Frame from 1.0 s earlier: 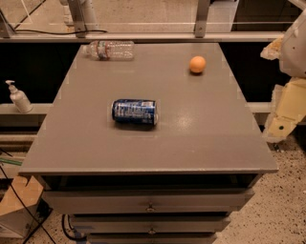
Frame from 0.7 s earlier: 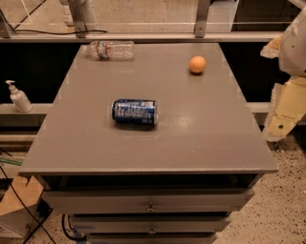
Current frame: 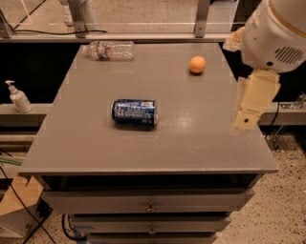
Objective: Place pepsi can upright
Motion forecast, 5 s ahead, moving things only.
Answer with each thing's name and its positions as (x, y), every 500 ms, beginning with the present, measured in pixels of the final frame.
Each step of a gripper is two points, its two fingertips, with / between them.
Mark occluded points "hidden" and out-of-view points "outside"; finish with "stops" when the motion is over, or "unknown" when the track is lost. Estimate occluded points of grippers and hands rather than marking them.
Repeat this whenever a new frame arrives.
robot gripper with yellow fingers: (239, 131)/(225, 47) (239, 131)/(225, 46) (218, 131)/(205, 48) (190, 131)/(178, 51) (167, 131)/(157, 53) (157, 131)/(152, 55) (130, 129)/(134, 57) (114, 134)/(121, 66) (110, 140)/(117, 79) (121, 143)/(127, 87) (127, 141)/(131, 91)

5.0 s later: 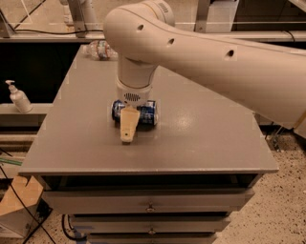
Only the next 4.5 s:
blue pepsi can: (134, 113) (132, 105) (127, 92) (130, 80) (134, 67) (137, 72) (140, 78) (142, 85) (142, 89) (137, 99)
robot gripper with yellow fingers: (127, 141)/(131, 91) (125, 120)/(128, 96) (119, 108)/(124, 85) (121, 95)/(126, 67) (124, 81)/(129, 49) (127, 84)/(134, 55) (131, 88)/(139, 61) (132, 92)/(141, 68) (132, 94)/(142, 71) (131, 109)/(145, 63)

